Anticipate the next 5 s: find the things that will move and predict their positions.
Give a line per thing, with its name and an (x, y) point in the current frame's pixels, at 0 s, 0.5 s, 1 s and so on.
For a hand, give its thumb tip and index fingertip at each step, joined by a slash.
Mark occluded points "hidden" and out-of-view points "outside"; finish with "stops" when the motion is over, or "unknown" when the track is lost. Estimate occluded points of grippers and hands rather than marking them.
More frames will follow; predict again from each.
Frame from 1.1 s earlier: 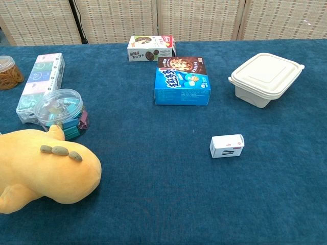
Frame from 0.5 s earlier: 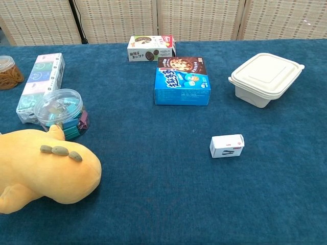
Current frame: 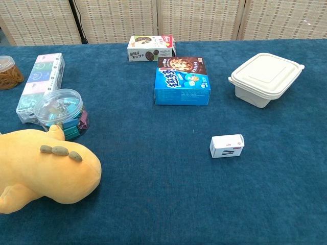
yellow plush dinosaur toy: (45, 167) (45, 167) (45, 167) (44, 167) (41, 166) (38, 164) (44, 169) (44, 169) (42, 168) (38, 164) (34, 161)
left robot hand: outside outside (80, 160)/(110, 90) (93, 171)/(119, 106) (83, 167)/(103, 113) (63, 161)/(84, 109) (42, 157)/(82, 91) (65, 190)/(103, 113) (79, 200)/(105, 129) (62, 186)/(86, 121) (46, 174)/(70, 111)

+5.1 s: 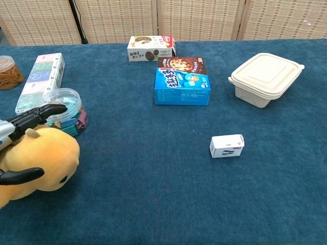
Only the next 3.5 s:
yellow plush dinosaur toy: (33, 160) (43, 169) (43, 169) (39, 167) (36, 165) (39, 166) (43, 169) (43, 169)
left robot hand: (43, 171)/(66, 109) (34, 173)/(70, 103) (71, 190)/(101, 119) (67, 185)/(92, 123) (45, 172)/(71, 115) (22, 152)/(48, 93) (0, 130)/(26, 67) outside

